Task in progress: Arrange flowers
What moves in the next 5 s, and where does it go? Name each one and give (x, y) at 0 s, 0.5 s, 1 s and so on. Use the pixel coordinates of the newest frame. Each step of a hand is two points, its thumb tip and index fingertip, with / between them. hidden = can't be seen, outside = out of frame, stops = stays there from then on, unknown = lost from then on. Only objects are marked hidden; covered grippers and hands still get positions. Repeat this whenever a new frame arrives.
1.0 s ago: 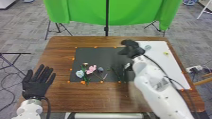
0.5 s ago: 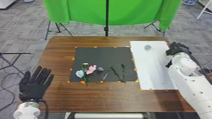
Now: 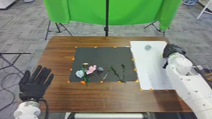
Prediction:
yellow flower head: (164, 56) (149, 52) (117, 61) (117, 66) (118, 69) stops
blue-green flower head: (148, 47) (148, 47) (148, 47) (148, 47) (148, 48) (147, 49) (147, 50) (140, 58) (133, 64) (127, 70) (127, 70)
left robot hand: (27, 71)/(40, 66) (27, 72)/(40, 66) (27, 69)/(40, 64) (27, 70)/(40, 65) (28, 70)/(40, 65) (31, 66)/(43, 61) (34, 63)/(46, 57) (31, 65)/(42, 59) (30, 64)/(42, 59) (30, 62)/(42, 58) (21, 60)/(34, 54)
right robot hand: (163, 57)/(165, 53) (150, 54)/(150, 50) (119, 62)/(117, 59) (122, 62)/(118, 57) (126, 61)/(121, 56) (135, 57)/(132, 53) (144, 54)/(143, 50) (139, 61)/(139, 56) (134, 67)/(132, 60) (129, 72)/(127, 62) (142, 51)/(143, 42)

